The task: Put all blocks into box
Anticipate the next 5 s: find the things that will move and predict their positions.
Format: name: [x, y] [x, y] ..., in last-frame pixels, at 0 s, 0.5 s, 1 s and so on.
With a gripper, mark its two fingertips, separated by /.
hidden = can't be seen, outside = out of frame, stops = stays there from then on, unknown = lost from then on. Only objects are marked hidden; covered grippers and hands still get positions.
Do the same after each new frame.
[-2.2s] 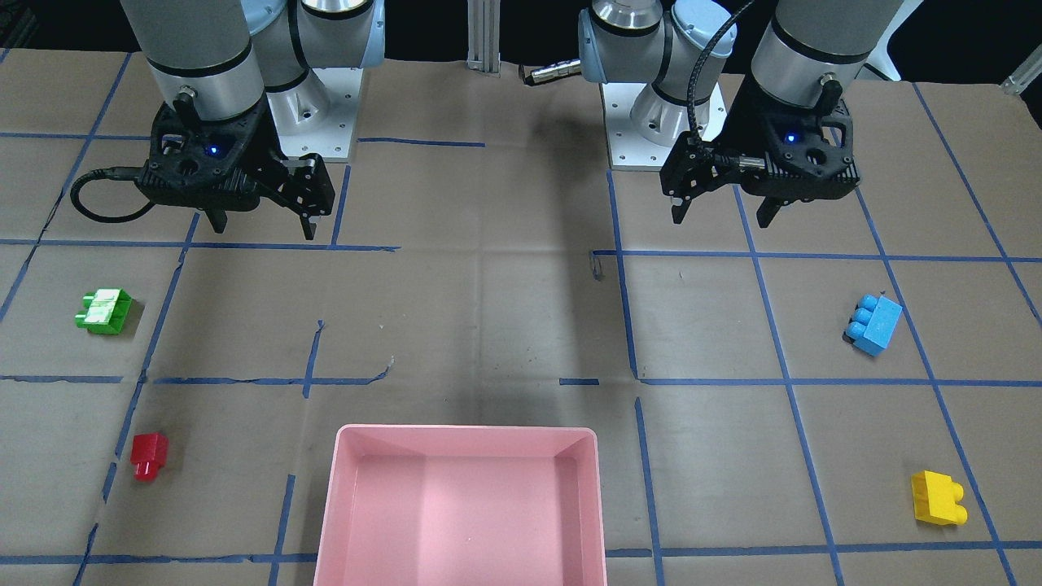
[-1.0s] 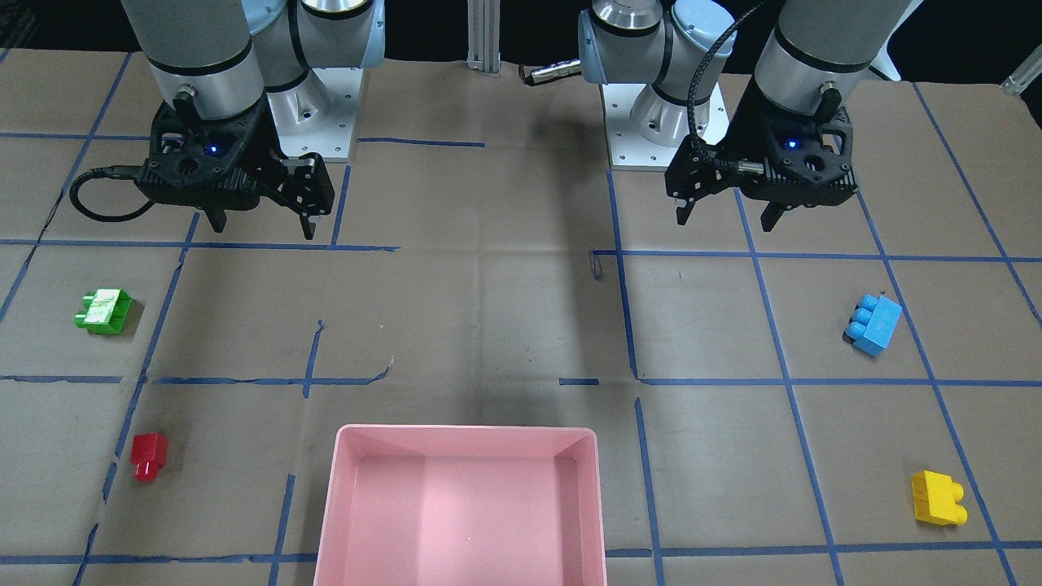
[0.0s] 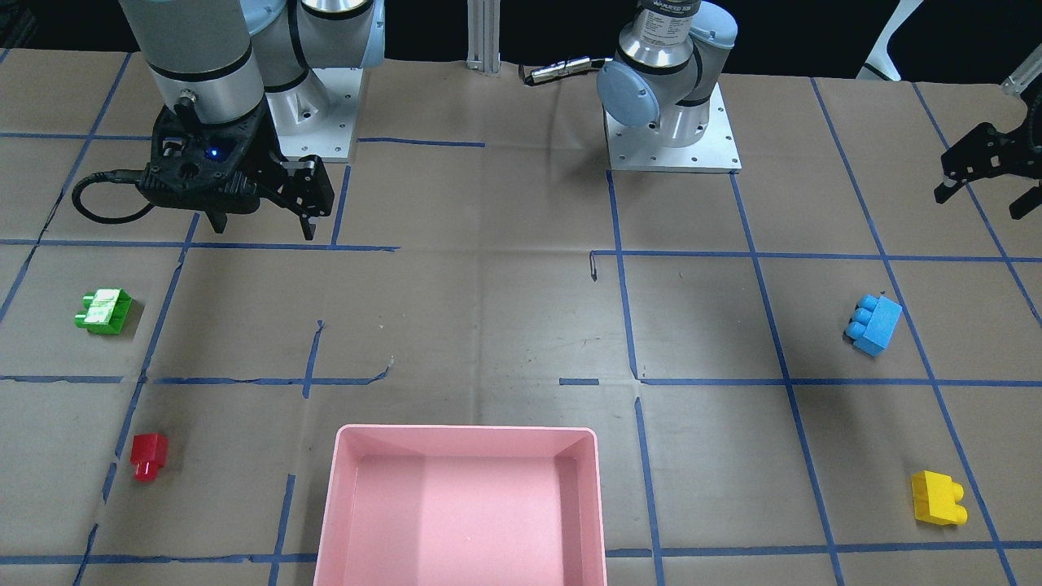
blue block: [873, 324] [873, 324] [873, 324] [873, 324] [873, 324] [873, 324] [877, 322] [898, 315] [920, 307] [938, 301] [951, 296]
robot's left gripper: [1005, 217]/[936, 202] [978, 239]/[916, 204] [956, 292]/[903, 252] [921, 335]/[872, 303] [900, 341]/[853, 310] [895, 343]/[849, 312] [891, 346]/[848, 317] [885, 343]/[851, 320] [908, 334]/[874, 315] [969, 294]/[927, 279] [974, 298]/[928, 291]
robot's right gripper: [308, 235]/[227, 229] [267, 245]/[184, 242] [151, 256]/[68, 257] [113, 275]/[36, 278] [116, 275]/[58, 263] [131, 276]/[76, 269] [116, 296]/[54, 297] [118, 304]/[57, 305] [134, 304]/[75, 307] stops

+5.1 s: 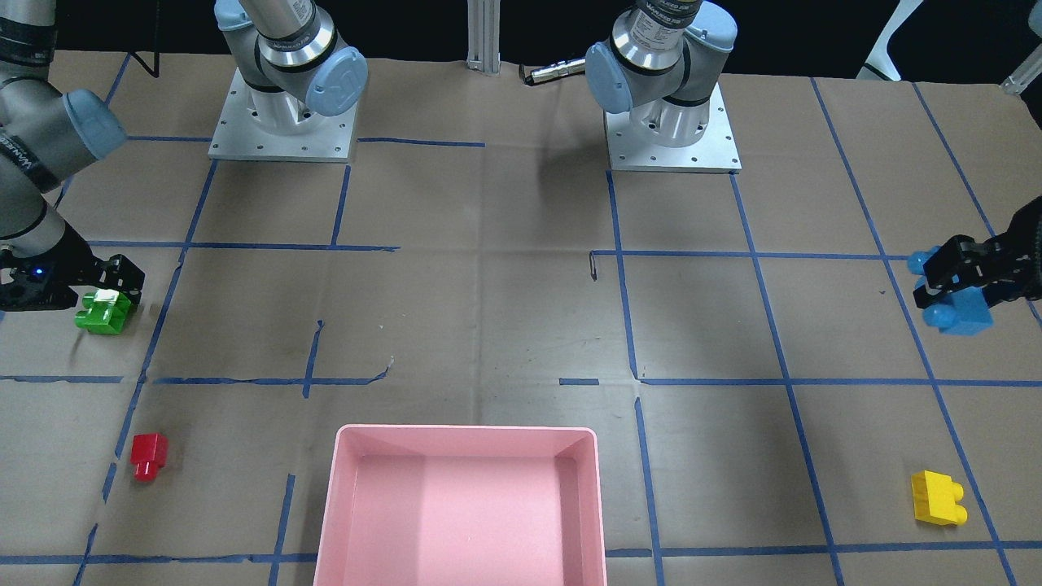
green block: [104, 311] [101, 311] [73, 311] [43, 324] [45, 373] [48, 422] [147, 466] [330, 505] [487, 539] stops
blue block: [954, 295] [819, 385] [678, 440] [570, 471] [566, 493] [562, 516] [560, 527] stops
robot's left gripper: [961, 313]/[915, 307] [861, 406]/[807, 405] [672, 451]/[617, 455] [590, 483]/[539, 488] [571, 503]/[522, 509] [571, 502]/[495, 517] [658, 480]/[575, 496] [825, 450]/[738, 455] [991, 434]/[904, 424] outside/[985, 430] [1012, 503]/[945, 473]
robot's right gripper: [138, 301]/[79, 303] [131, 299]/[74, 300] [99, 304]/[85, 304] [35, 306]/[30, 306] outside outside [203, 503]/[197, 507] [390, 529]/[385, 535] [435, 494]/[393, 547] [344, 470]/[264, 531] [198, 449]/[101, 470]

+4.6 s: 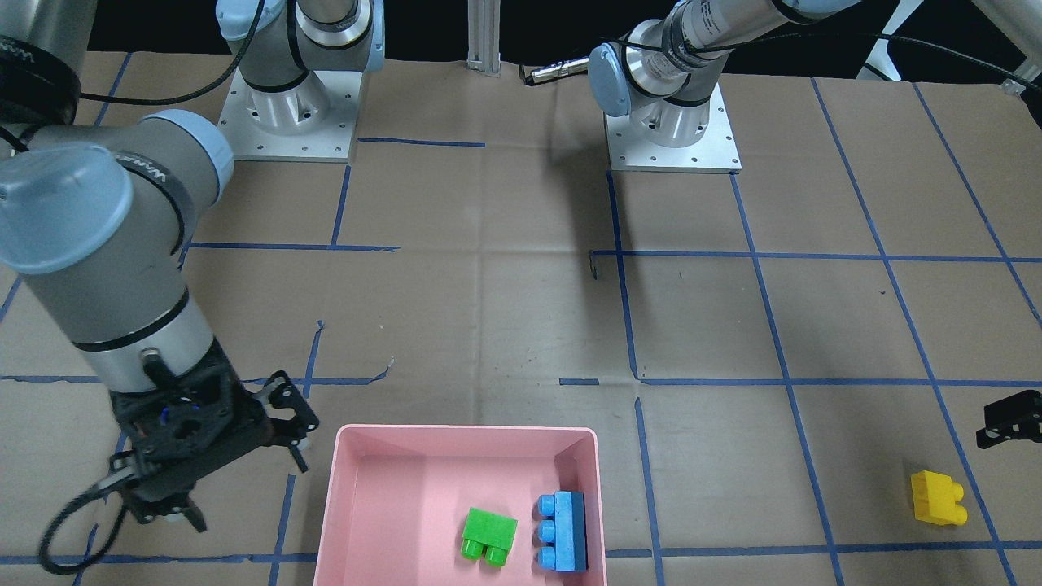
red block: hidden hidden [148, 456] [148, 456] [148, 456] [146, 458] [160, 462] [246, 470] [332, 478] [378, 482] [379, 481]
yellow block: [938, 498] [938, 498] [938, 498] [938, 499] [941, 501] [980, 482] [984, 467] [829, 480] [673, 494] [575, 498] [545, 489]
robot's left gripper: outside/[980, 441] [1002, 511]/[937, 481] [970, 523]/[910, 494] [965, 511]/[911, 486] [962, 510]/[919, 490] [991, 508]/[948, 490] [1026, 468]/[974, 451] [867, 482]/[816, 481] [668, 474]/[619, 485] [586, 487]/[542, 504] [581, 481]/[520, 509]
robot's right gripper: [307, 468]/[218, 522] [185, 444]/[90, 458] [162, 455]/[82, 457] [181, 464]/[108, 468] [193, 445]/[125, 452] [183, 446]/[130, 452] [151, 455]/[124, 458] [146, 435]/[112, 442] [326, 456]/[294, 468] [406, 467]/[367, 484] [387, 459]/[305, 489]

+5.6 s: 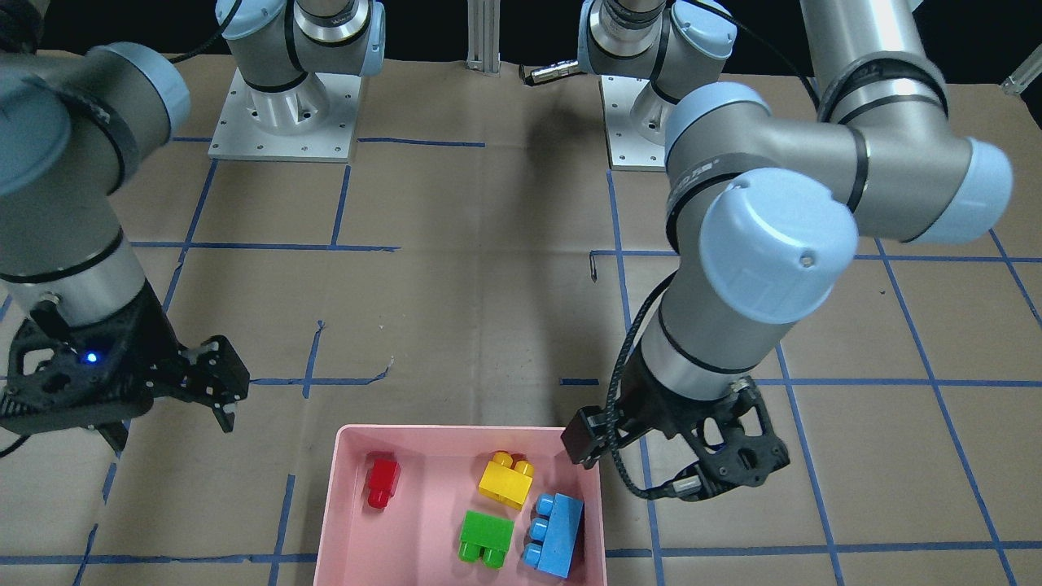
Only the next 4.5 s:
robot's left gripper: [663, 431]/[589, 457] [744, 345]/[662, 349] [761, 286]/[679, 272] [771, 265]/[689, 249] [773, 257]/[690, 243] [771, 246]/[688, 237] stops
robot's right gripper: [231, 422]/[134, 439] [248, 270]/[158, 283] [321, 194]/[241, 203] [334, 186]/[258, 194] [322, 189]/[241, 196] [319, 192]/[238, 198] [316, 192]/[235, 198] stops

